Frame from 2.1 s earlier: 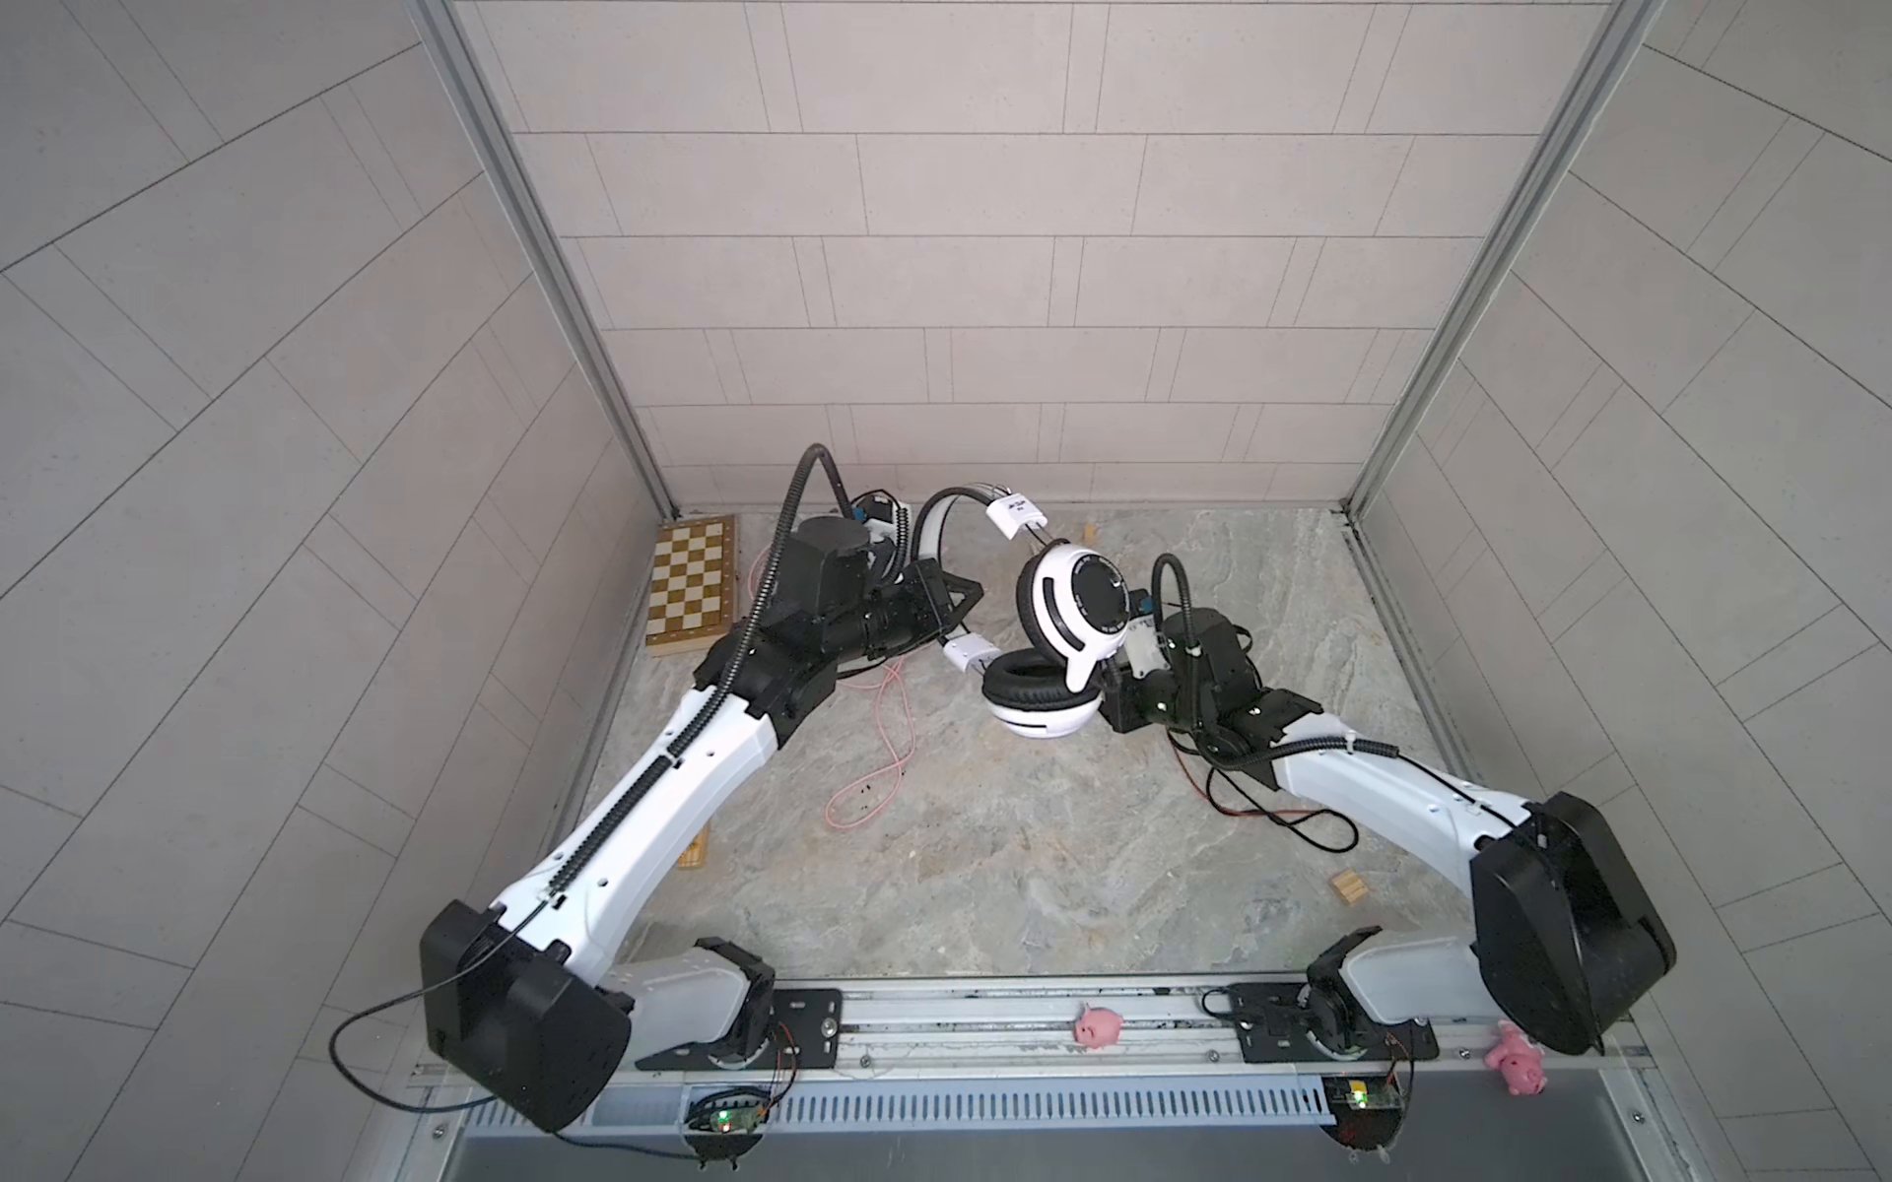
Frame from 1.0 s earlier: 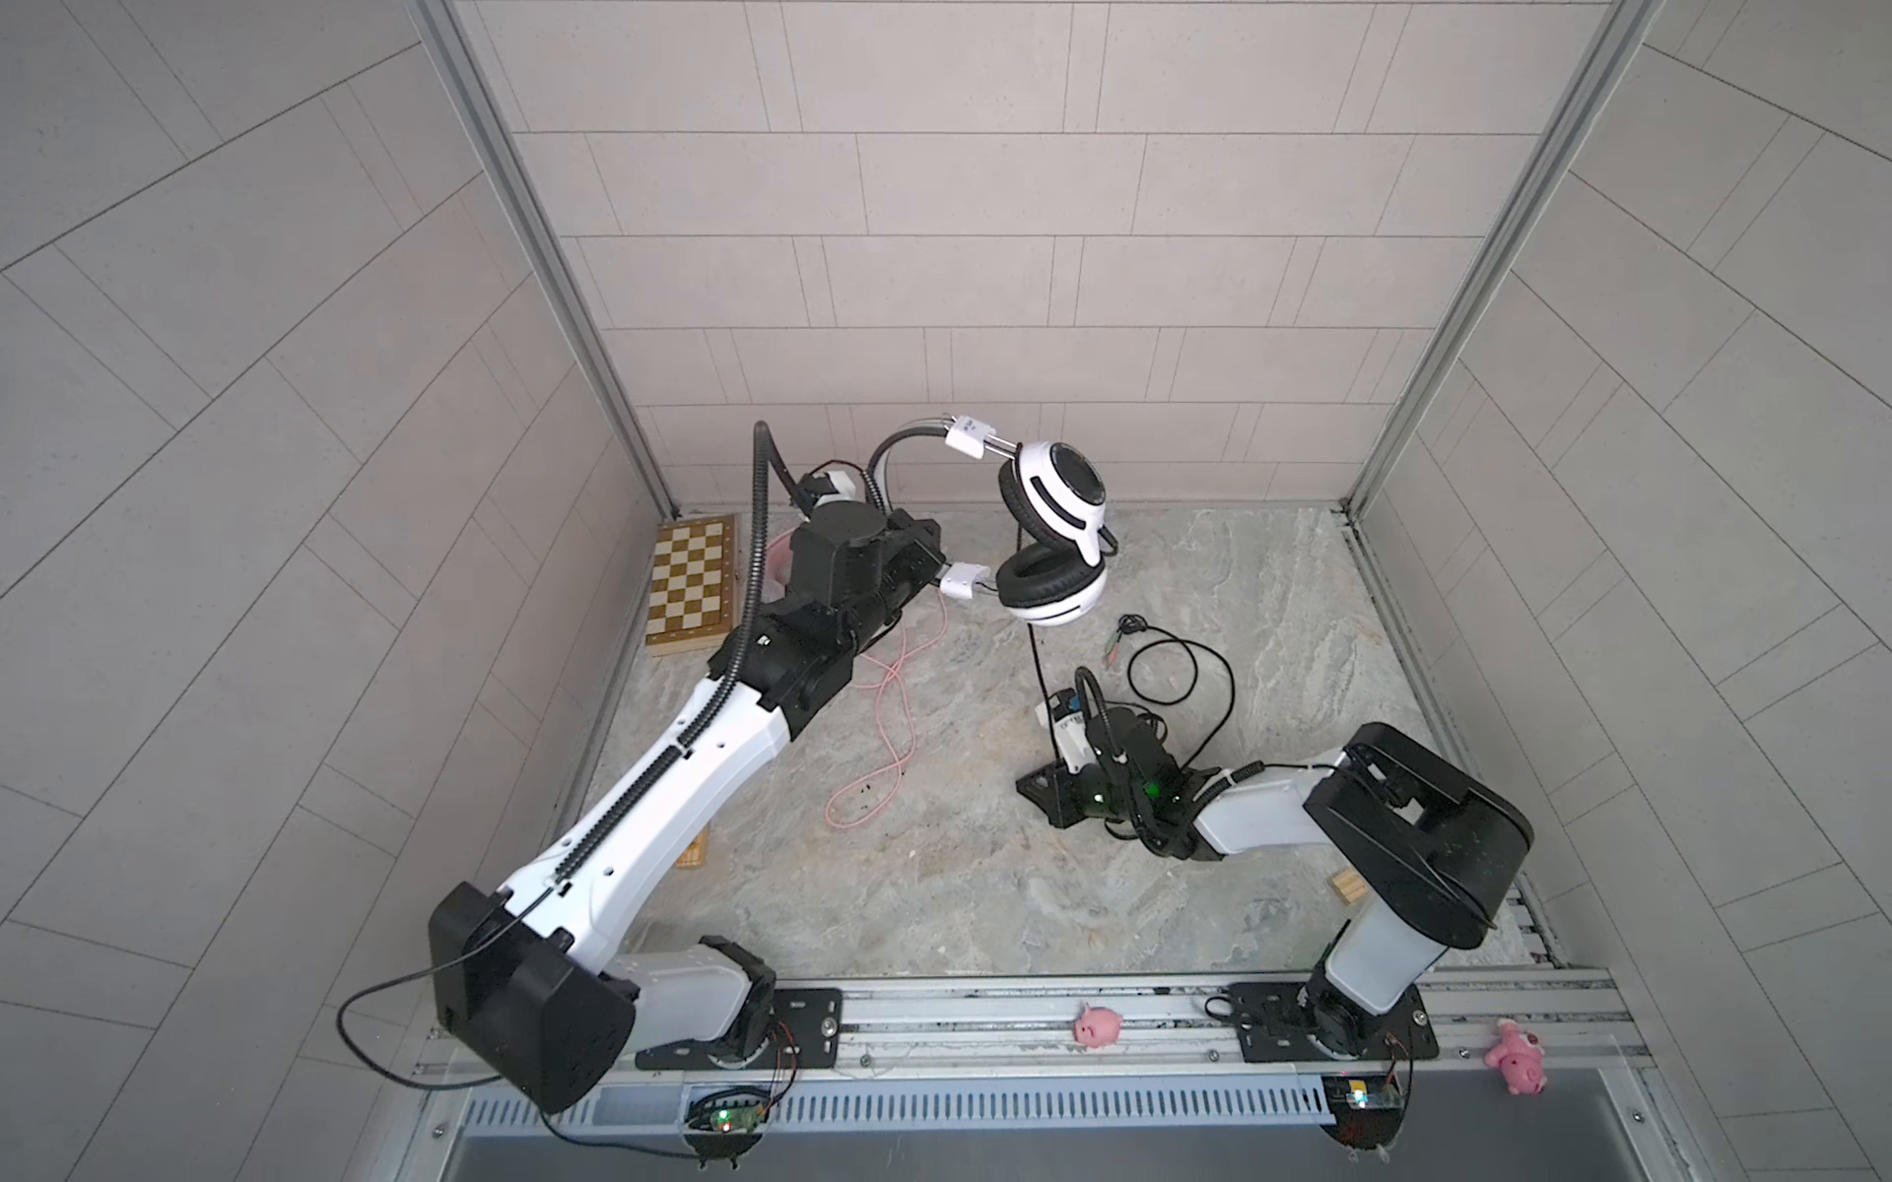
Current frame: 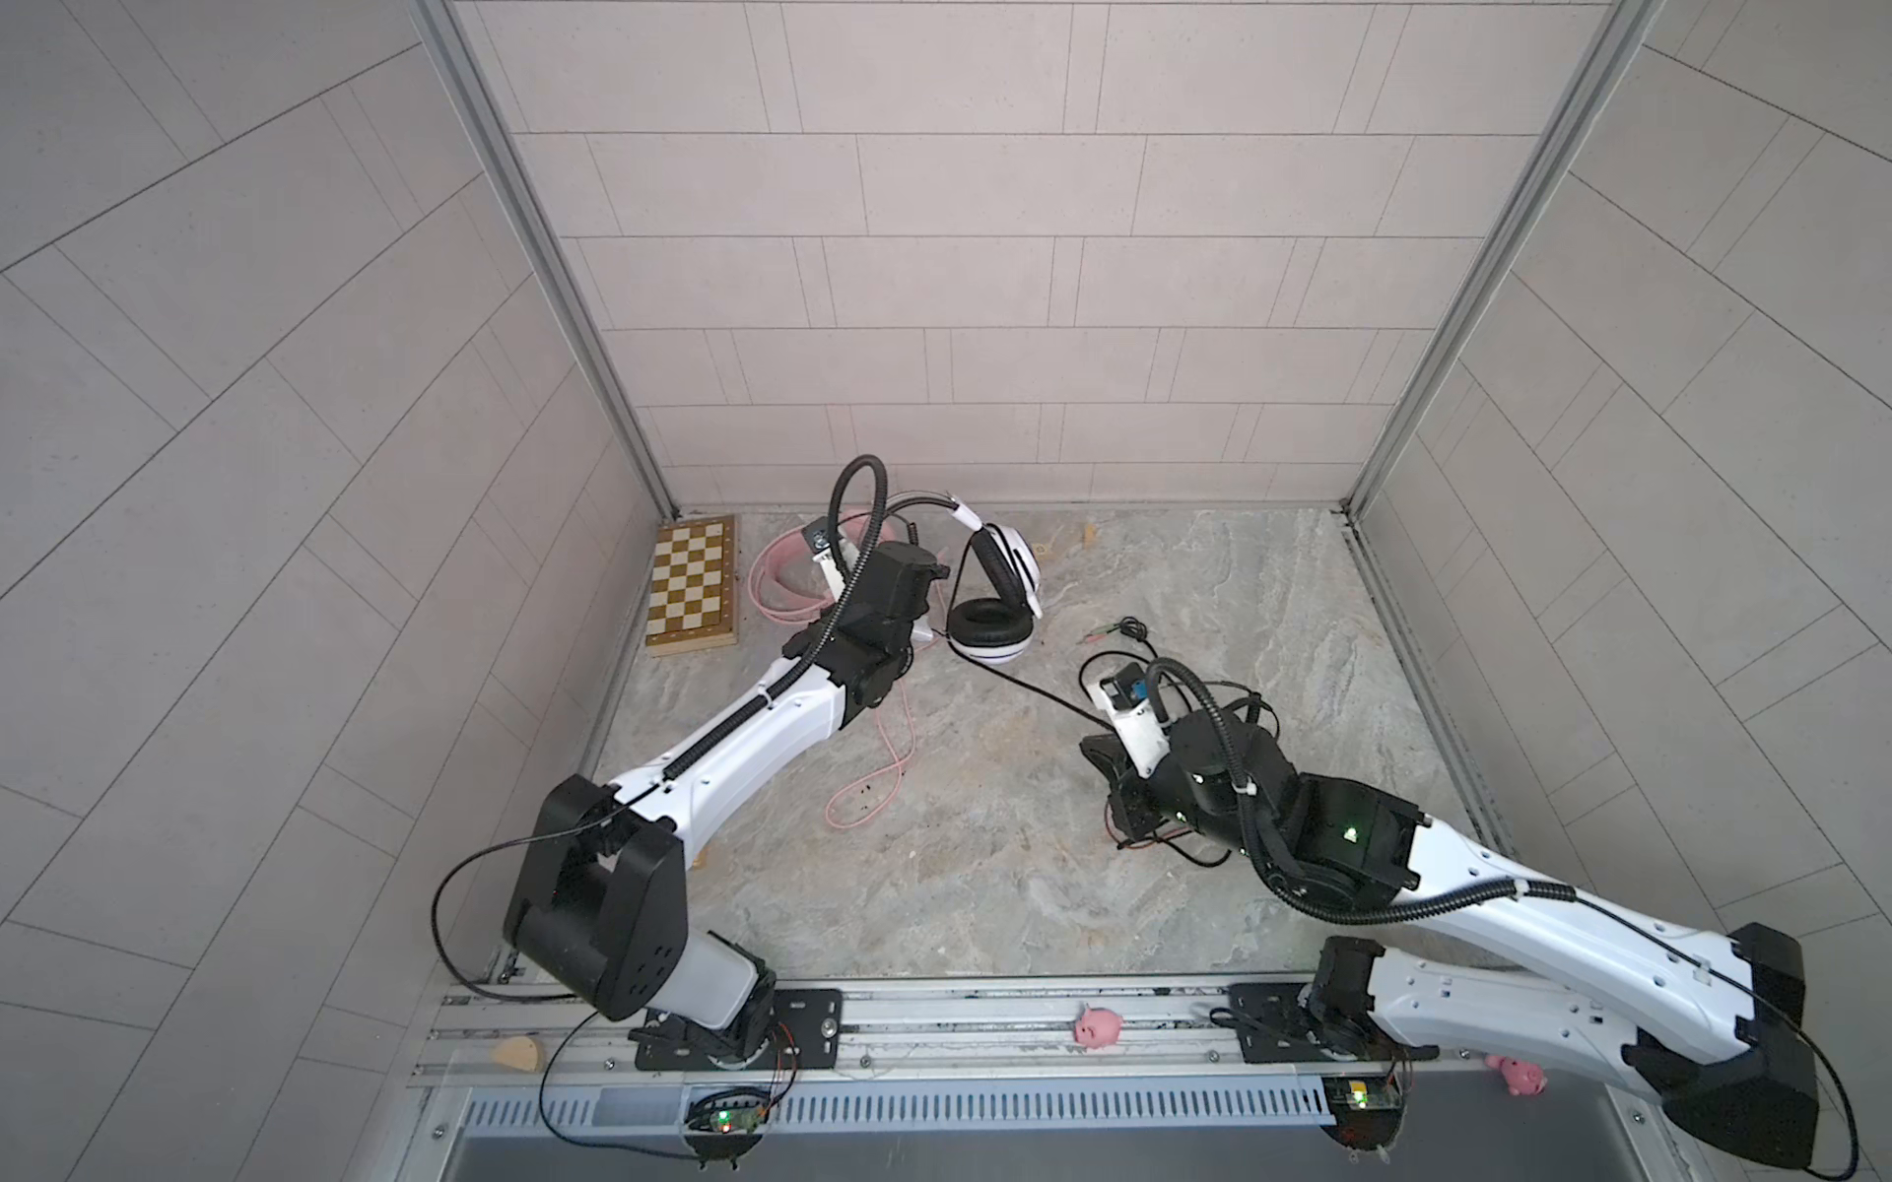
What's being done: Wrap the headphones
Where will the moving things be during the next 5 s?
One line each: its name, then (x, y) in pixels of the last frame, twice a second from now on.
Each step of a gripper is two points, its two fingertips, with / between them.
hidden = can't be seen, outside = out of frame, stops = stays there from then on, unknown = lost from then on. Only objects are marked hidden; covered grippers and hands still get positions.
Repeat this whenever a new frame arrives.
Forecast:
white and black headphones with cable: (984, 585) (996, 663) (1010, 701) (1000, 703) (1016, 698) (1017, 689) (1020, 608) (1017, 509) (996, 504) (967, 496) (967, 494)
left gripper: (934, 600)/(922, 606) (937, 647)/(922, 653) (945, 661)/(931, 664) (938, 659)/(923, 665) (979, 620)/(969, 635) (984, 612)/(975, 624) (976, 523)/(967, 538) (962, 445)/(953, 460) (938, 460)/(929, 474) (905, 467)/(896, 485) (905, 467)/(896, 485)
right gripper: (1082, 739)/(1088, 748) (1129, 667)/(1135, 676) (1121, 623)/(1127, 632) (1093, 629)/(1099, 638) (1063, 640)/(1066, 649) (1059, 650)/(1061, 661) (1058, 653)/(1061, 667) (1058, 650)/(1064, 662) (1076, 641)/(1085, 663) (1069, 631)/(1084, 661) (1003, 646)/(1018, 676)

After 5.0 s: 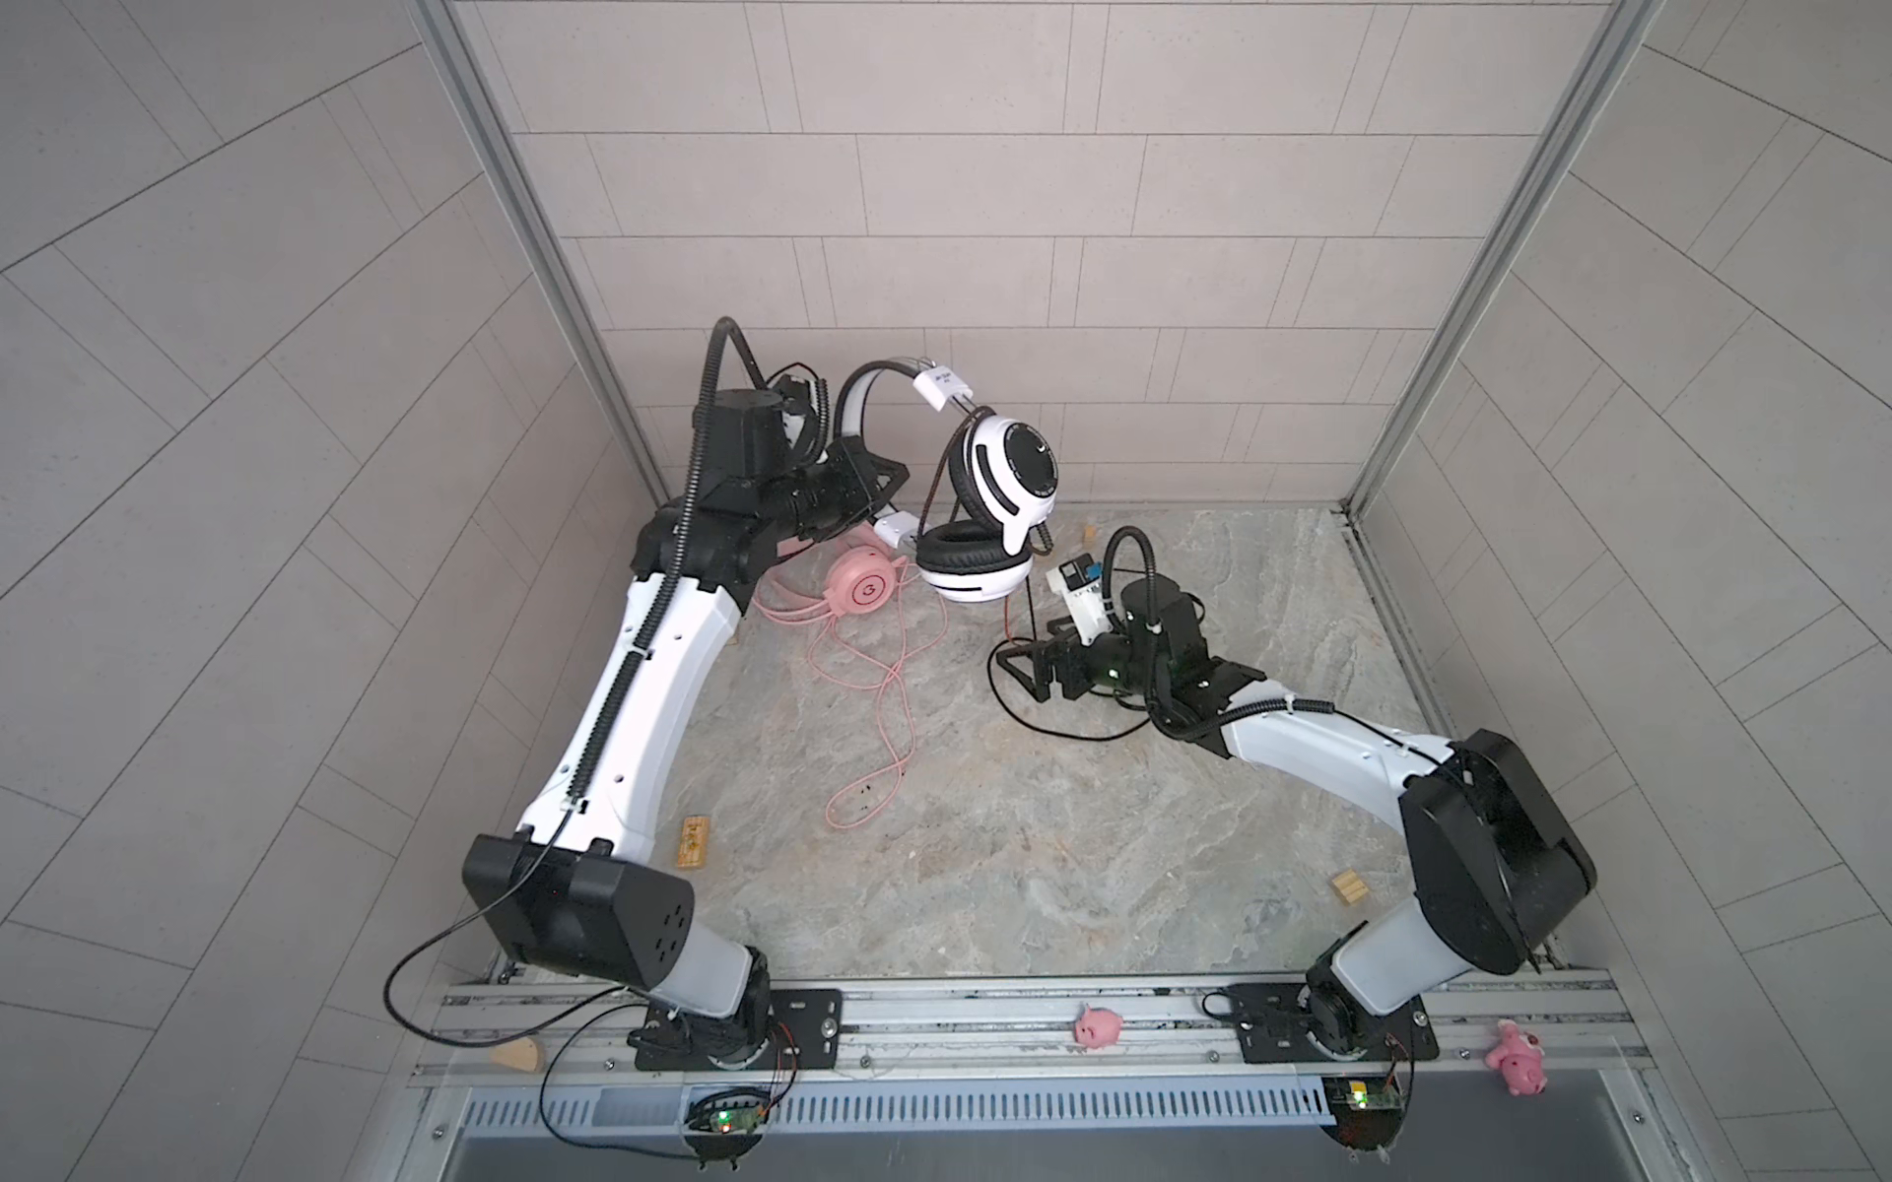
white and black headphones with cable: (967, 493) (982, 502) (979, 491) (976, 479) (949, 467) (937, 473) (930, 534) (954, 588) (996, 629) (1026, 662) (1029, 650)
left gripper: (905, 467)/(896, 485) (916, 476)/(908, 491) (911, 473)/(903, 489) (905, 470)/(899, 488) (869, 493)/(863, 508) (863, 502)/(857, 517) (868, 552)/(857, 564) (891, 589)/(876, 597) (925, 606)/(911, 615) (964, 615)/(949, 626) (979, 588)/(967, 606)
right gripper: (999, 647)/(1014, 677) (973, 615)/(987, 635) (967, 649)/(977, 663) (961, 683)/(967, 691) (973, 700)/(979, 709) (919, 756)/(925, 765) (981, 705)/(987, 714) (1028, 656)/(1034, 665) (1085, 612)/(1091, 621) (1126, 553)/(1132, 561) (1115, 567)/(1120, 576)

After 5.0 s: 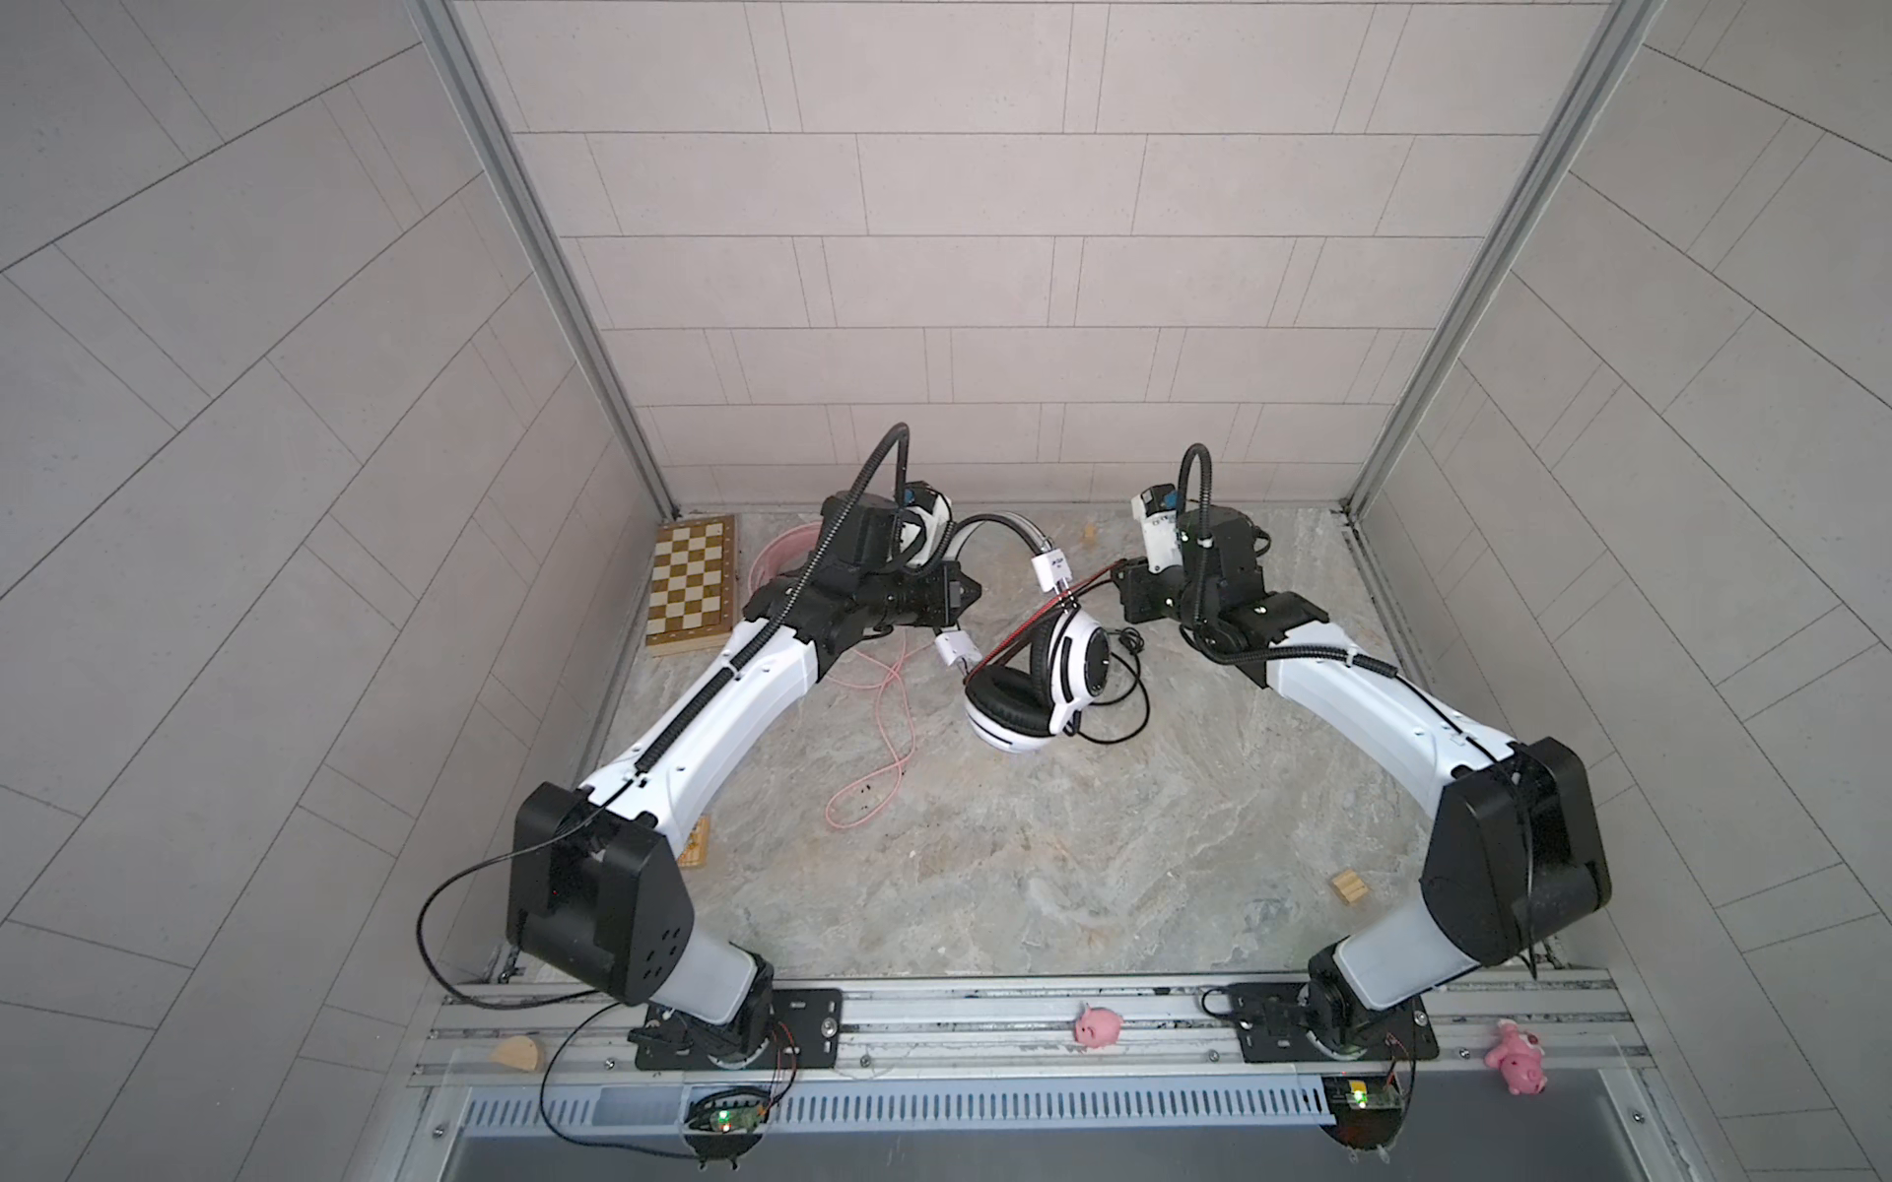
white and black headphones with cable: (1029, 650) (1021, 633) (1016, 622) (1014, 621) (1014, 621) (1014, 621) (1011, 621) (1011, 621) (1006, 613) (1008, 602) (1022, 574)
left gripper: (979, 588)/(967, 606) (979, 571)/(969, 587) (979, 560)/(970, 575) (979, 558)/(970, 573) (979, 558)/(970, 573) (982, 564)/(973, 579) (979, 561)/(970, 576) (979, 561)/(970, 576) (971, 557)/(962, 571) (961, 549)/(952, 564) (965, 537)/(956, 552)
right gripper: (1115, 567)/(1120, 576) (1103, 590)/(1108, 598) (1091, 605)/(1094, 614) (1075, 609)/(1078, 618) (1058, 609)/(1061, 618) (1058, 618)/(1061, 629) (1055, 624)/(1058, 635) (1044, 626)/(1046, 641) (1041, 668)/(1049, 688) (1016, 683)/(1026, 704) (978, 680)/(988, 693)

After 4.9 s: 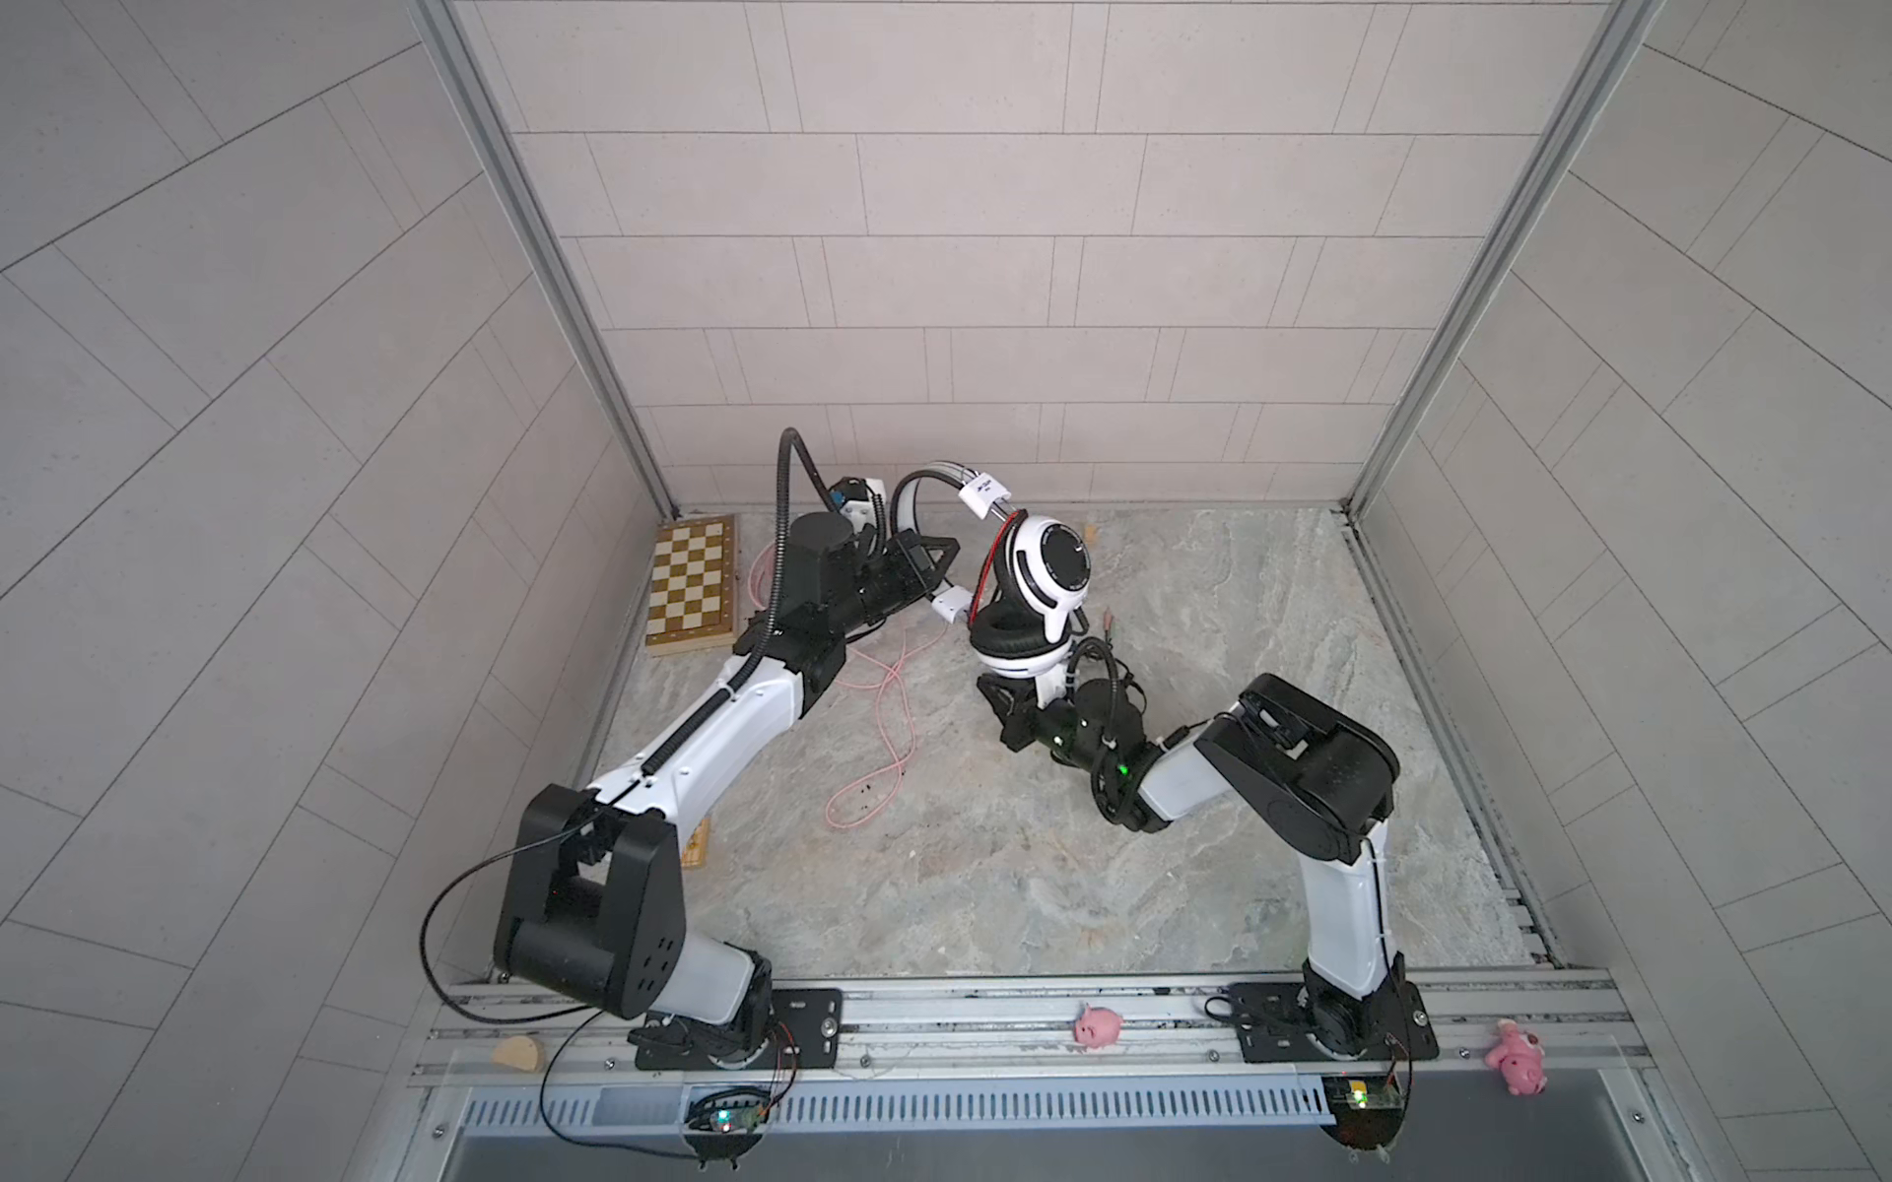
white and black headphones with cable: (1014, 585) (1056, 531) (1057, 511) (1032, 539) (1009, 601) (998, 635) (997, 602) (999, 589) (996, 588) (983, 490) (958, 431)
left gripper: (961, 544)/(952, 558) (983, 509)/(974, 526) (983, 512)/(974, 527) (972, 543)/(961, 555) (951, 587)/(938, 597) (937, 610)/(922, 619) (932, 583)/(917, 592) (929, 574)/(914, 583) (925, 573)/(911, 582) (918, 504)/(907, 517) (902, 467)/(893, 482)
right gripper: (979, 680)/(990, 694) (974, 680)/(980, 689) (966, 720)/(971, 729) (1004, 720)/(1010, 732) (1070, 666)/(1079, 669) (1107, 671)/(1121, 677) (1060, 711)/(1074, 730) (1042, 723)/(1055, 738) (1061, 724)/(1067, 733) (1058, 789)/(1064, 798) (1014, 857)/(1020, 866)

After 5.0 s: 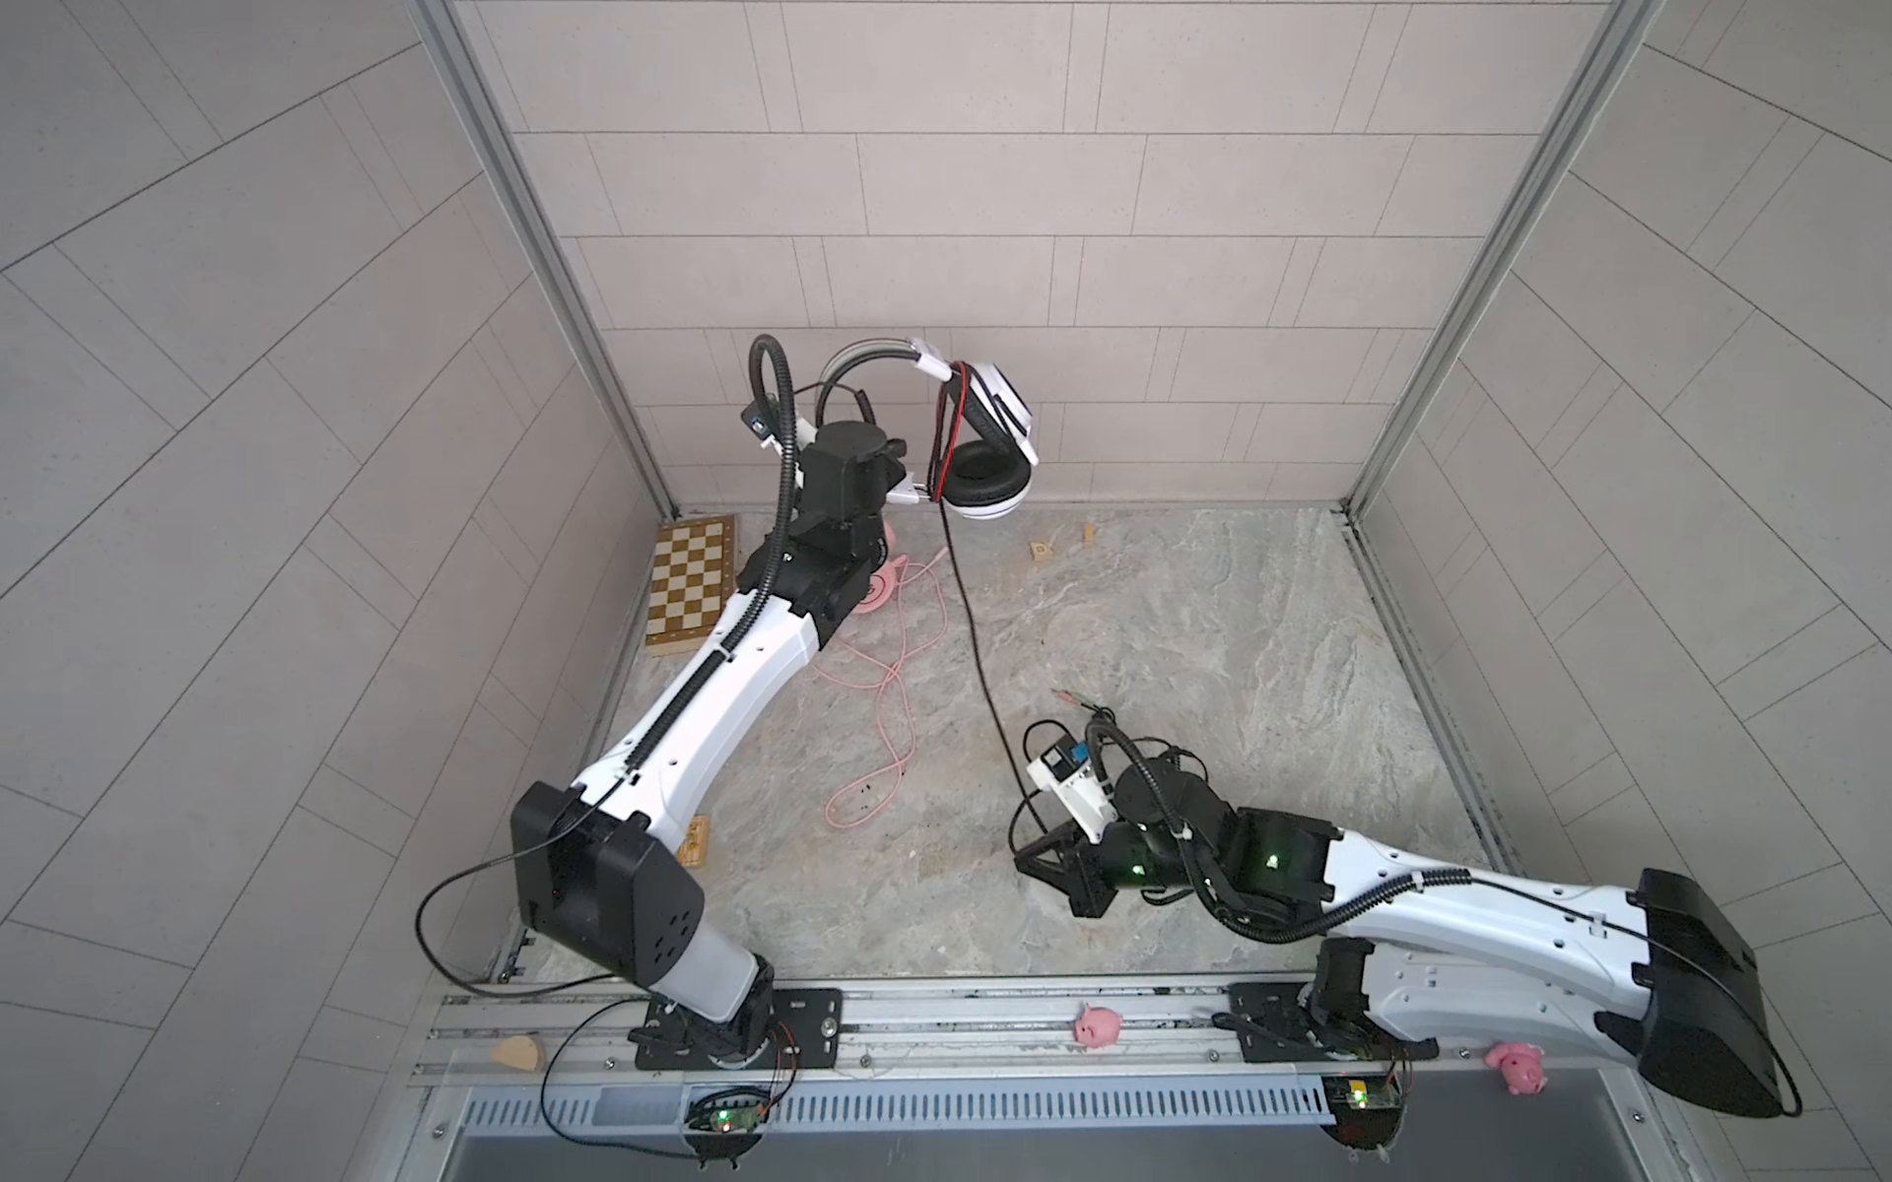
white and black headphones with cable: (958, 431) (990, 508) (979, 618) (1005, 659) (1003, 730) (1012, 763) (1035, 713) (1082, 668) (1102, 675) (1080, 625) (1078, 598)
left gripper: (902, 467)/(893, 482) (942, 521)/(931, 532) (940, 612)/(928, 621) (949, 644)/(937, 653) (944, 697)/(930, 704) (949, 715)/(934, 723) (974, 652)/(961, 667) (1029, 606)/(1020, 621) (1043, 613)/(1035, 628) (1020, 551)/(1012, 566) (1019, 516)/(1010, 531)
right gripper: (1014, 857)/(1020, 866) (1037, 799)/(1042, 808) (1168, 650)/(1171, 659) (1250, 579)/(1250, 591) (1261, 511)/(1266, 520) (1246, 531)/(1250, 540) (1175, 594)/(1178, 603) (1103, 615)/(1106, 624) (1071, 622)/(1074, 631) (1118, 654)/(1121, 665) (1113, 704)/(1126, 726)

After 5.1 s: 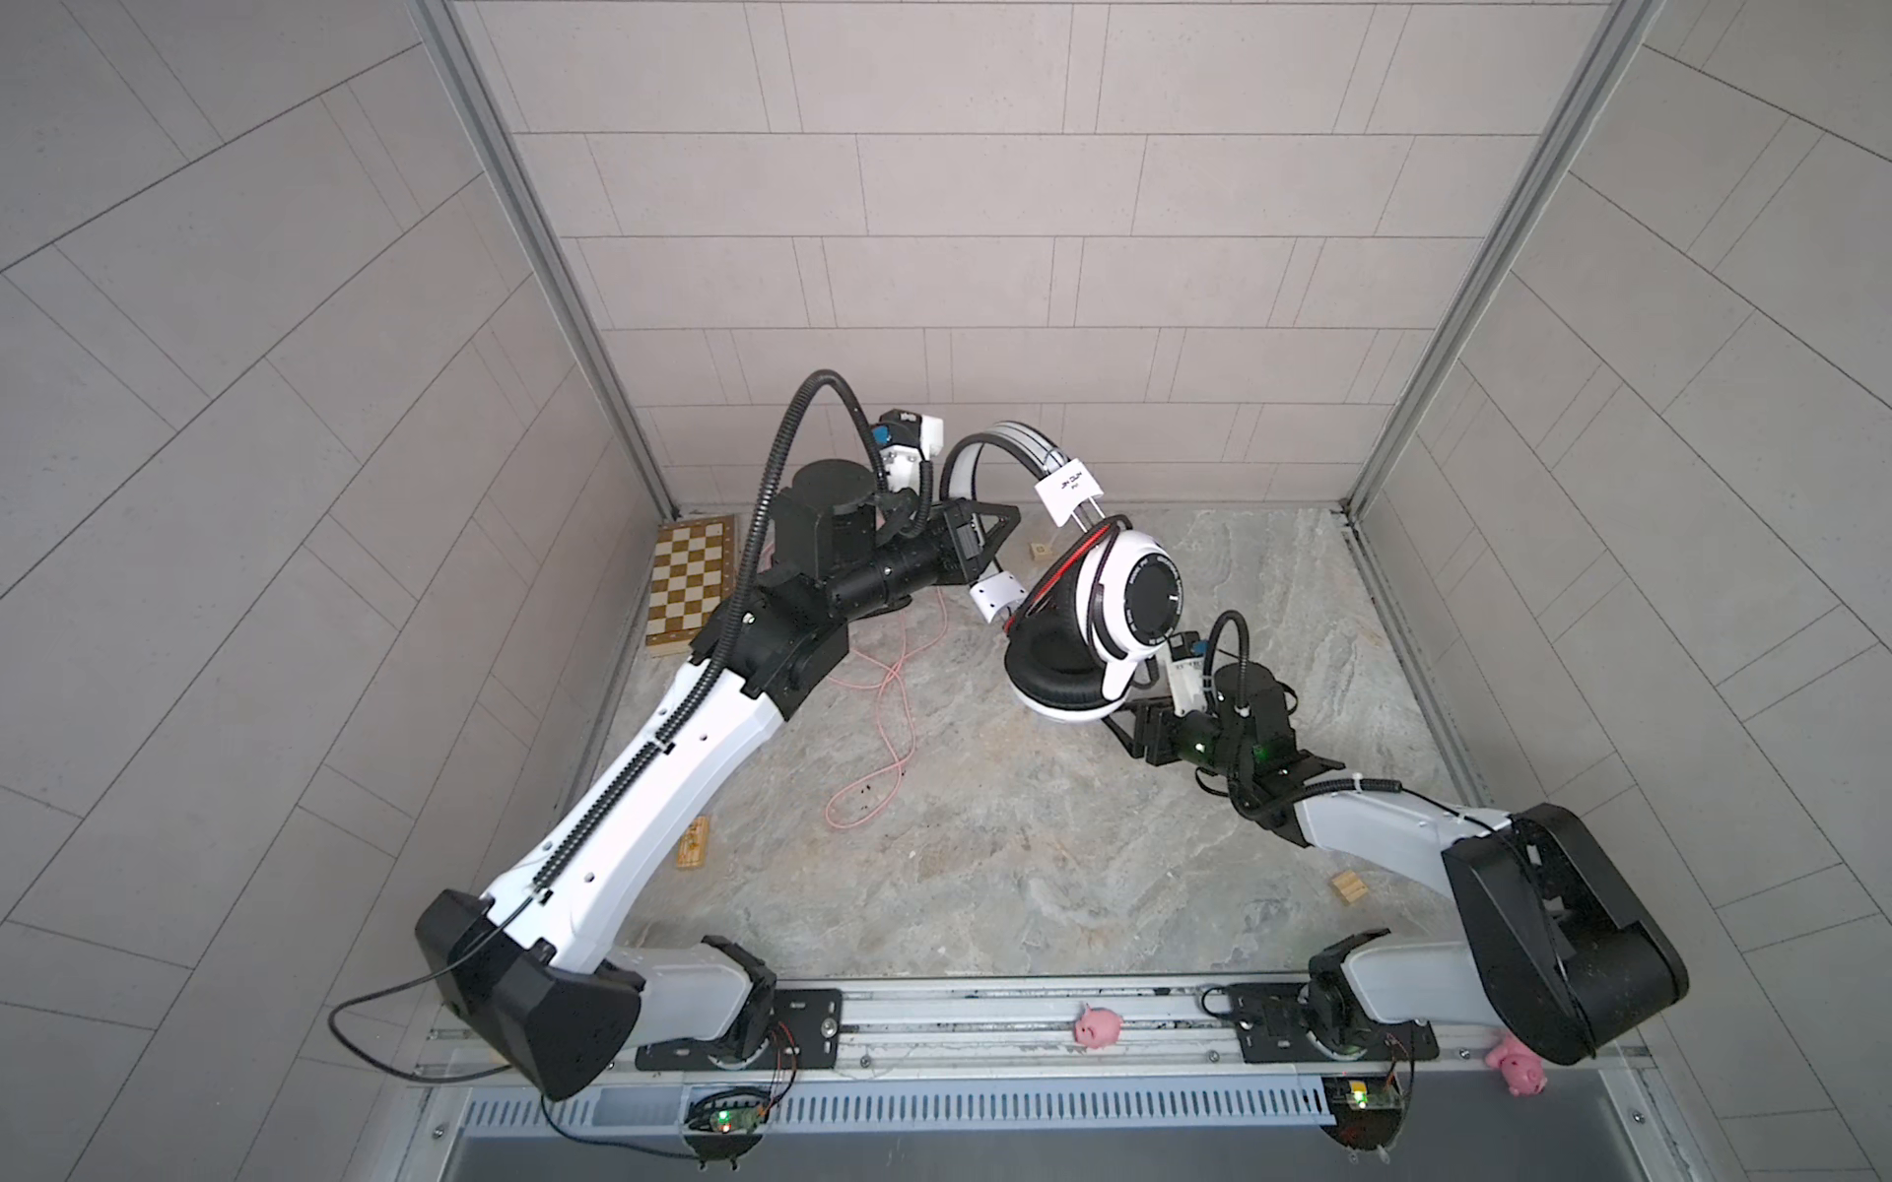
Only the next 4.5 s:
white and black headphones with cable: (1079, 594) (1082, 591) (1082, 585) (1076, 548) (1053, 507) (1032, 542) (1033, 612) (1035, 683) (1058, 710) (1067, 714)
left gripper: (1020, 511)/(1011, 526) (1023, 508)/(1014, 523) (1023, 508)/(1014, 523) (1006, 498)/(997, 514) (979, 505)/(968, 521) (970, 548)/(957, 562) (970, 604)/(956, 615) (970, 659)/(955, 668) (1001, 646)/(989, 661) (1014, 634)/(1002, 652)
right gripper: (1109, 715)/(1123, 739) (1035, 709)/(1046, 724) (988, 662)/(997, 674) (984, 697)/(990, 706) (973, 783)/(979, 792) (1002, 788)/(1008, 797) (1097, 689)/(1102, 698) (1191, 591)/(1197, 600) (1137, 616)/(1142, 625) (1130, 641)/(1136, 655)

